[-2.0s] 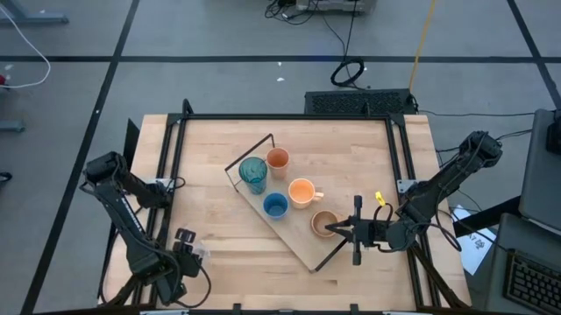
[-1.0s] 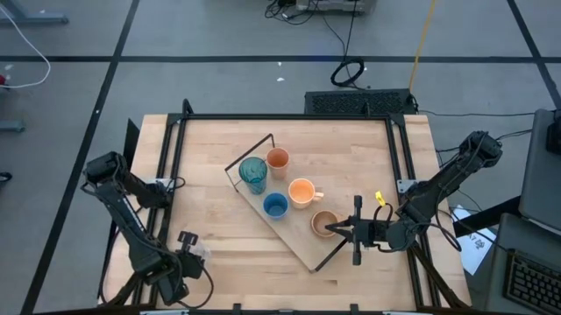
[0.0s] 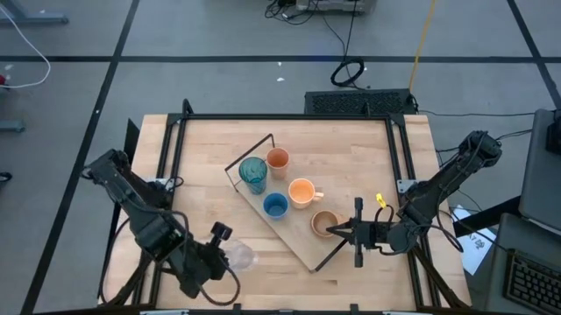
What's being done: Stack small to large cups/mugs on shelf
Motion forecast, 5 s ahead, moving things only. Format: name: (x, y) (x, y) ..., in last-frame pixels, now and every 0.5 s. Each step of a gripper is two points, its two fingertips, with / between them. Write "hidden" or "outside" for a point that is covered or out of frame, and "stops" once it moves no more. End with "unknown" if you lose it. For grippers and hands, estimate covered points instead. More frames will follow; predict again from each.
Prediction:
clear plastic cup: (238, 256) (254, 239) (277, 234) (286, 231) (288, 232) (291, 232) (294, 233) hidden hidden hidden hidden
robot's left gripper: (228, 266)/(228, 266) (241, 247)/(241, 247) (263, 242)/(263, 242) (275, 237)/(275, 237) (277, 236)/(277, 236) (280, 237)/(280, 237) (286, 241)/(286, 241) (290, 246)/(290, 246) (292, 238)/(292, 239) (289, 236)/(289, 236) (293, 240)/(291, 243)

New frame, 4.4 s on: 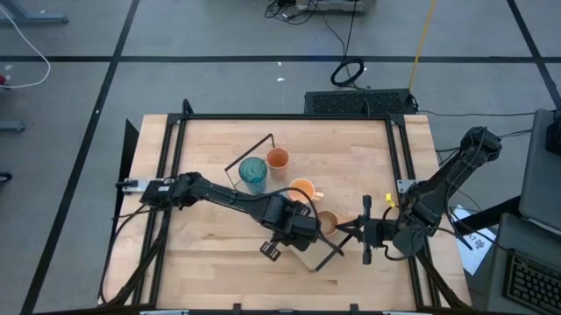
robot's left gripper: (290, 236)/(290, 236) (292, 239)/(291, 241) (295, 240)/(291, 245) (297, 235)/(291, 245) (285, 215)/(281, 228) (264, 192)/(264, 205) (252, 185)/(253, 198) (244, 189)/(245, 192) (244, 195)/(244, 195) (237, 194)/(237, 194) (233, 189)/(233, 190)
robot's right gripper: (336, 227)/(336, 227) (336, 227)/(336, 227) (336, 227)/(336, 227) (336, 227)/(336, 227) (332, 212)/(332, 212) (339, 199)/(339, 199) (339, 196)/(339, 196) (340, 197)/(340, 197) (345, 196)/(345, 196) (348, 194)/(348, 194) (344, 189)/(344, 189)

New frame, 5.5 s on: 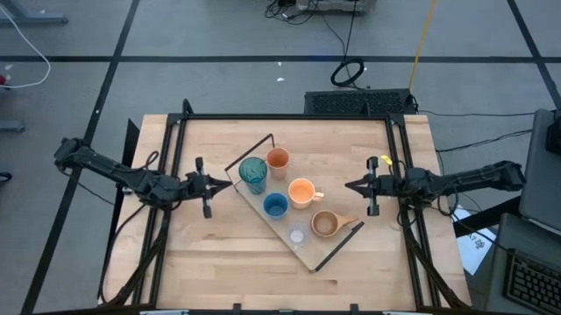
robot's left gripper: (233, 184)/(233, 184) (232, 183)/(232, 183) (232, 184)/(232, 185) (232, 184)/(232, 184) (232, 184)/(232, 185) (227, 192)/(227, 192) (224, 194)/(224, 194) (223, 197)/(223, 197) (219, 194)/(219, 195) stops

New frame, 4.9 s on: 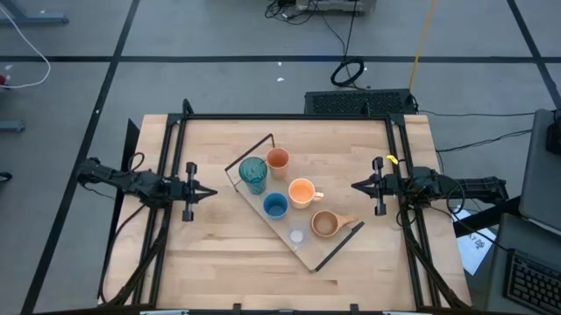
robot's left gripper: (217, 193)/(217, 193) (220, 189)/(220, 189) (219, 183)/(219, 183) (220, 180)/(220, 180) (220, 180)/(220, 180) (220, 180)/(220, 180) (220, 187)/(220, 187) stops

